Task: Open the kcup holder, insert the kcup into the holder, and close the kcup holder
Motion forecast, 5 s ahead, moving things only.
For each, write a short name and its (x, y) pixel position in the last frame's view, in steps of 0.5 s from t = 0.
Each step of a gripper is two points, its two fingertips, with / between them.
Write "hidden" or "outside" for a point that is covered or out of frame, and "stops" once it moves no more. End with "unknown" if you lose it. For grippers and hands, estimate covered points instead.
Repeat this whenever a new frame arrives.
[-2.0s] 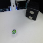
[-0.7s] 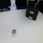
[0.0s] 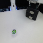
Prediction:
black k-cup holder drawer with silver handle: (32, 11) (32, 11) (32, 11) (32, 11) (32, 11) (32, 11) (32, 12) (32, 12) (32, 13) (31, 15) (31, 16)
robot gripper: (30, 8)/(36, 10) (30, 10)/(35, 12) (30, 12)/(35, 14) (29, 12)/(34, 14) (30, 13)/(34, 14) (30, 13)/(34, 14) (29, 13)/(34, 15) (29, 15)/(33, 16) (28, 17)/(33, 19) (27, 19)/(32, 21) (26, 20)/(32, 24)

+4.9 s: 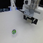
robot gripper: (27, 20)/(32, 23) (26, 21)/(32, 25) (23, 21)/(30, 26) (18, 23)/(23, 30) (14, 24)/(17, 33) (12, 28)/(14, 36) (12, 29)/(13, 38) (13, 30)/(14, 38) (14, 30)/(15, 38) (14, 31)/(15, 36) (14, 32)/(15, 35)

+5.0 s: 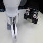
white k-cup with green lid: hidden hidden (21, 21) (26, 14) (30, 10) (33, 8) (35, 8) (34, 9) (33, 10) (32, 11) (32, 11)
robot gripper: (14, 32)/(15, 35) (17, 25)/(19, 29) (20, 18)/(23, 23) (24, 13)/(27, 16) (28, 9)/(32, 11) (31, 7)/(35, 9) (32, 7)/(36, 9) (32, 8)/(36, 10) (31, 9)/(35, 11) (30, 10)/(34, 12) (31, 11)/(34, 12)

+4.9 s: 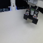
white k-cup with green lid: (32, 12) (32, 10) (32, 10) (32, 12) (32, 14) (31, 14) (31, 14) (31, 14) (31, 14) (31, 14) hidden
robot gripper: (31, 11)/(34, 12) (31, 9)/(34, 11) (30, 10)/(34, 11) (30, 11)/(34, 13) (30, 13)/(34, 14) (30, 12)/(35, 14) (30, 11)/(36, 13) (28, 11)/(36, 13) (27, 14)/(35, 16) (26, 19)/(35, 22) (26, 21)/(34, 24)

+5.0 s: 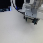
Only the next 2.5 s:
black k-cup holder drawer with silver handle: (31, 16) (31, 16) (32, 15) (32, 13) (32, 12) (32, 11)
robot gripper: (26, 21)/(34, 24) (27, 22)/(34, 23) (28, 21)/(34, 21) (29, 19)/(35, 19) (31, 17)/(36, 16) (31, 15)/(36, 14)

